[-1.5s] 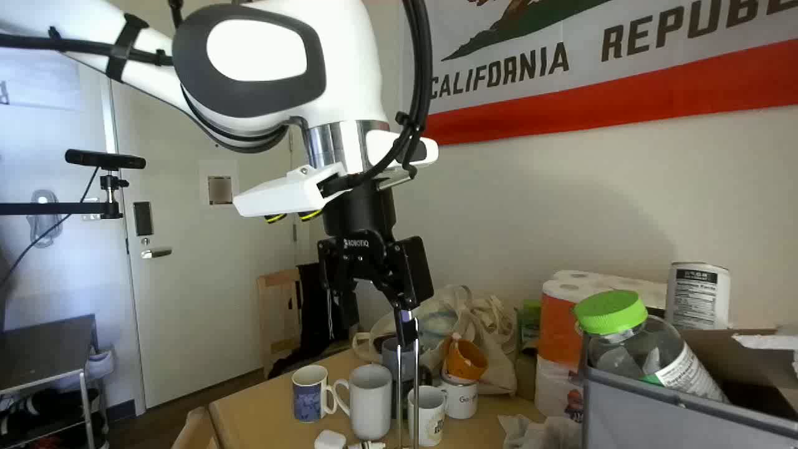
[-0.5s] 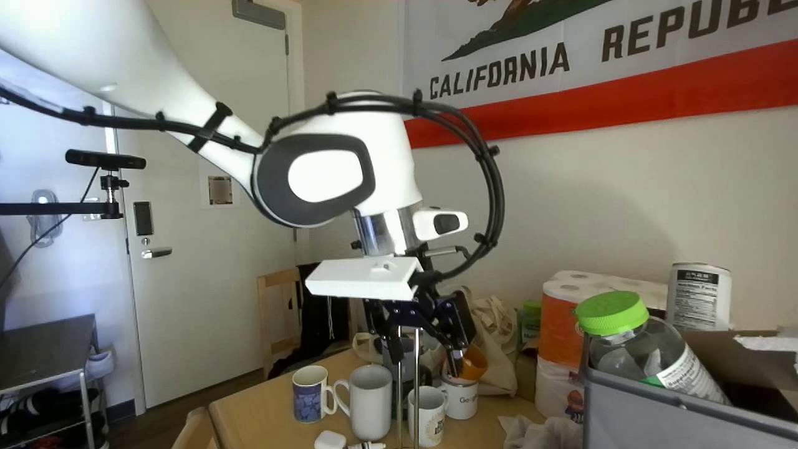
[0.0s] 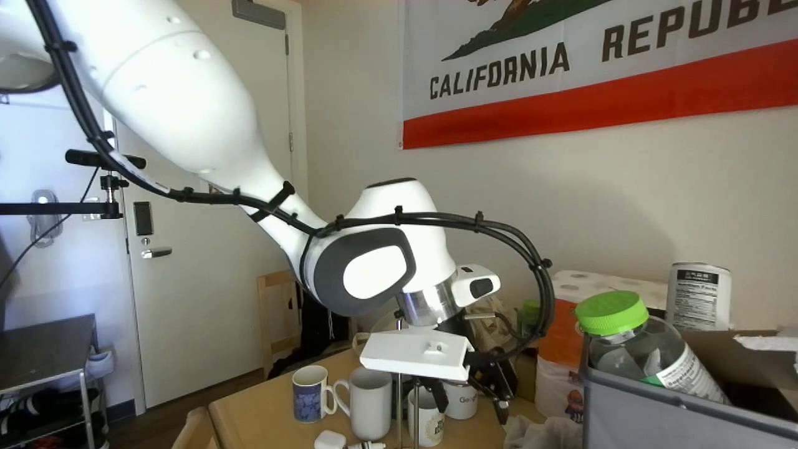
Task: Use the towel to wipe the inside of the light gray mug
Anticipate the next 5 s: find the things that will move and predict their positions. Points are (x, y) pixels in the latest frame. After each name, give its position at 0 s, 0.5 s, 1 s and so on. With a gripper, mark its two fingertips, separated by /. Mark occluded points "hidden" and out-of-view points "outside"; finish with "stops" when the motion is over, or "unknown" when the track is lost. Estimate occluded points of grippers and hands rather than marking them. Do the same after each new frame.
white towel: (540, 439) (540, 439) (540, 439) hidden hidden hidden hidden (540, 443) (532, 444) (512, 439) (488, 425)
clear jar with green lid: (651, 363) (651, 363) (651, 363) (681, 370) (711, 378) (719, 380) stops
gripper: (502, 415)/(446, 406) (515, 432)/(459, 422) outside/(451, 444) outside outside outside outside (508, 443)/(502, 443) (510, 447)/(503, 446) (505, 444)/(499, 443) (485, 418)/(478, 417)

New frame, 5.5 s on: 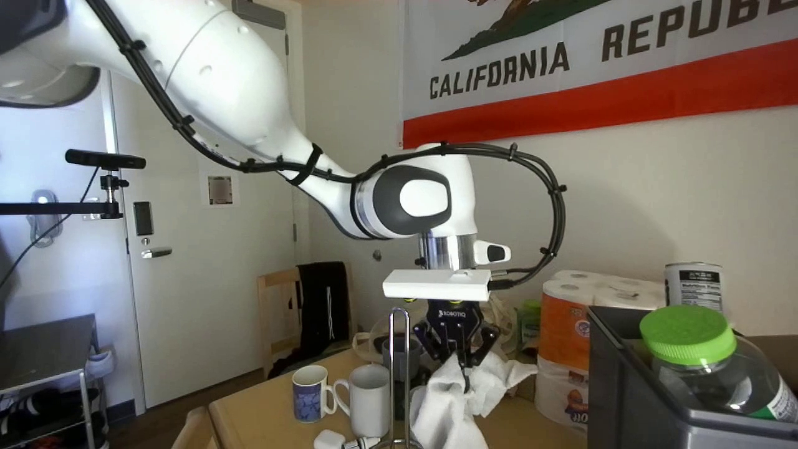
white towel: (459, 412) (431, 395) (415, 379) (399, 371) (390, 369) (371, 372) (358, 378) (356, 385) (356, 394) (357, 402) (357, 402)
gripper: (465, 389)/(458, 388) (437, 352)/(430, 351) (420, 326)/(413, 325) (394, 308)/(387, 307) (374, 299)/(368, 297) (352, 298)/(347, 296) (352, 308)/(347, 306) (380, 314)/(375, 314) (384, 334)/(379, 334) (376, 353)/(371, 353) (379, 354)/(374, 354)

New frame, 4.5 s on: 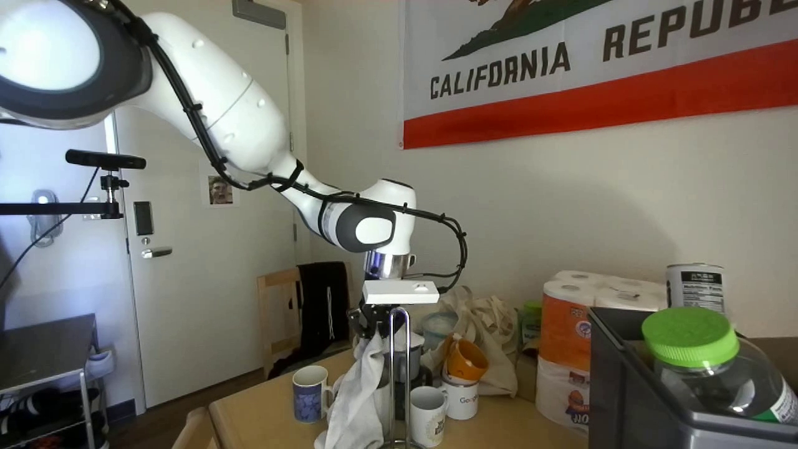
gripper: (377, 351)/(372, 352) (378, 354)/(373, 354) (379, 353)/(374, 353) (379, 347)/(374, 348) (372, 347)/(368, 348) (368, 368)/(363, 369) (370, 373)/(365, 374) (368, 383)/(363, 384) (367, 388)/(362, 389) stops

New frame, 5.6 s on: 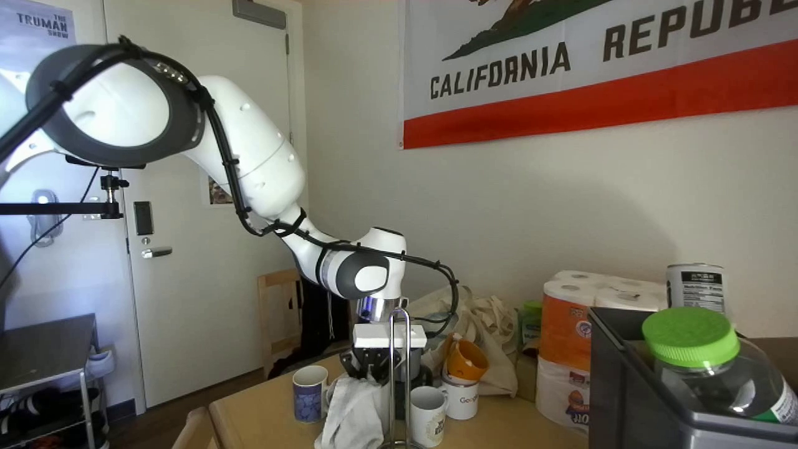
white towel: (352, 417) (353, 416) (355, 414) (357, 415) (358, 415) (358, 415) (360, 414) (365, 407) (376, 392) (403, 377) (446, 373)
gripper: (369, 395)/(364, 396) (372, 394)/(367, 394) (378, 386)/(373, 387) (382, 392)/(377, 392) (383, 392)/(378, 392) (385, 392)/(379, 392) (384, 392)/(379, 392) (392, 371)/(387, 371) (406, 337)/(401, 337) (436, 308)/(431, 308) (487, 289)/(482, 290)

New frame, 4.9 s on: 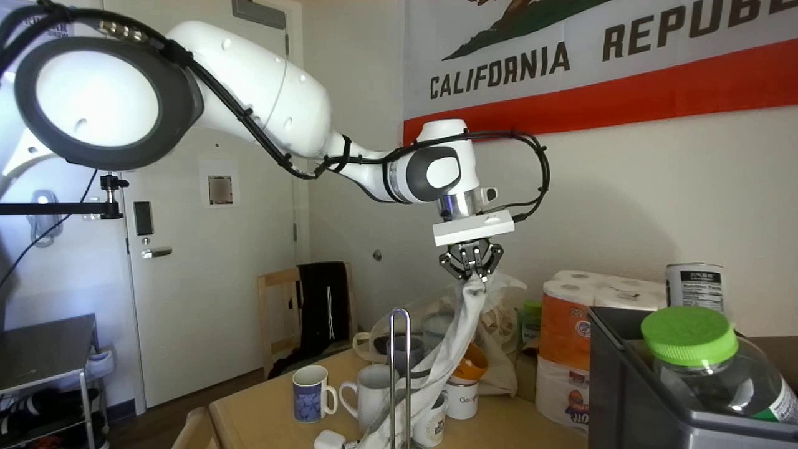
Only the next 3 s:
white towel: (438, 372) (501, 380) (508, 400) (512, 421) (515, 439) stops
gripper: (481, 291)/(475, 293) (525, 291)/(520, 294) (541, 351)/(535, 354) (543, 367)/(516, 377) (537, 336)/(496, 354) (514, 297)/(473, 309) (495, 290)/(451, 294)

